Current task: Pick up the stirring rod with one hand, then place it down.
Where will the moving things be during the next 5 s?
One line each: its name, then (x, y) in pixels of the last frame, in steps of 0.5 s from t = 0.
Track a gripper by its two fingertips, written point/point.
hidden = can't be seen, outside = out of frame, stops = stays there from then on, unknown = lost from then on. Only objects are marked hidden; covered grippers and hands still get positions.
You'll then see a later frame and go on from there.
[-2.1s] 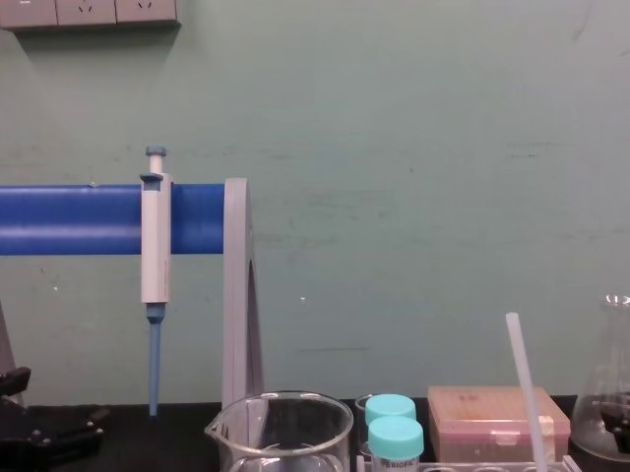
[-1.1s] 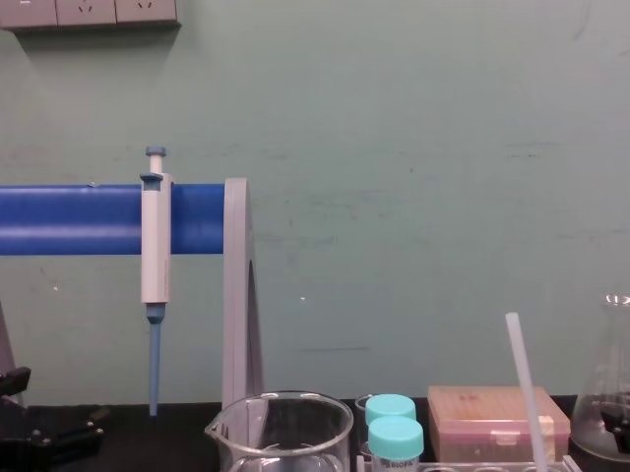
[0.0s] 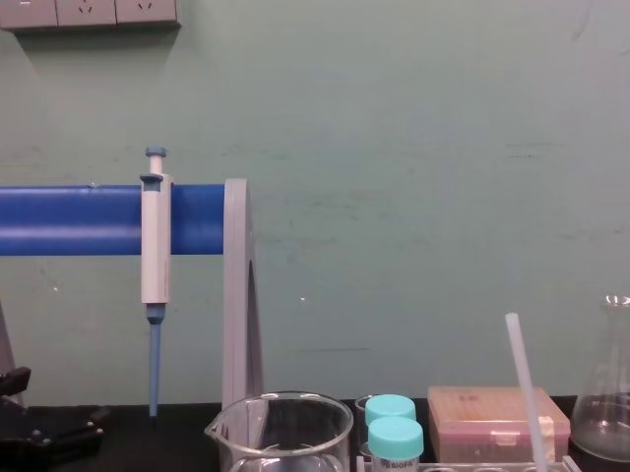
white stirring rod: (537, 442) (537, 442) (537, 442) (537, 442) (537, 442) (537, 442) (536, 440) (534, 438) (541, 401) (549, 209) (554, 185)
right black gripper: outside (589, 410)/(622, 365) (540, 417)/(576, 370) (494, 421)/(537, 369) (474, 418)/(523, 364) (473, 412)/(513, 367) (485, 403)/(508, 374) (498, 392)/(505, 383) (507, 347)/(515, 339) (530, 152)/(534, 147) (533, 124)/(541, 120)

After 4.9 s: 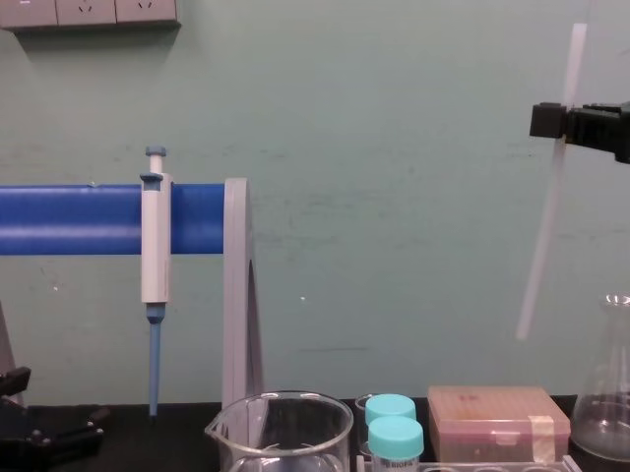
white stirring rod: (554, 182) (551, 197) (552, 207) (553, 215) (555, 223) (554, 230) (553, 234) (556, 254) (574, 316) (564, 352) (558, 395)
right black gripper: (534, 121)/(542, 117) (530, 137)/(537, 133) (530, 147)/(537, 143) (530, 154)/(538, 150) (531, 161)/(539, 157) (529, 169)/(537, 164) (528, 174)/(536, 169) (529, 192)/(536, 186) (545, 255)/(551, 248) (532, 295)/(538, 287) (525, 344)/(530, 335)

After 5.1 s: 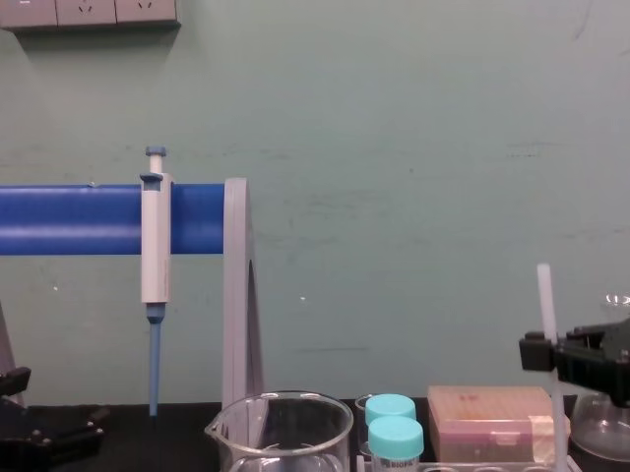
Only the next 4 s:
white stirring rod: (557, 404) (550, 422) (547, 426) (542, 434) (542, 434) (534, 435) stops
right black gripper: (524, 355)/(530, 346) (517, 375)/(523, 365) (513, 378)/(519, 368) (509, 385)/(515, 377) (509, 385)/(515, 377) (493, 397)/(517, 365) (494, 389)/(535, 344) (585, 398)/(617, 357) (628, 383)/(626, 342)

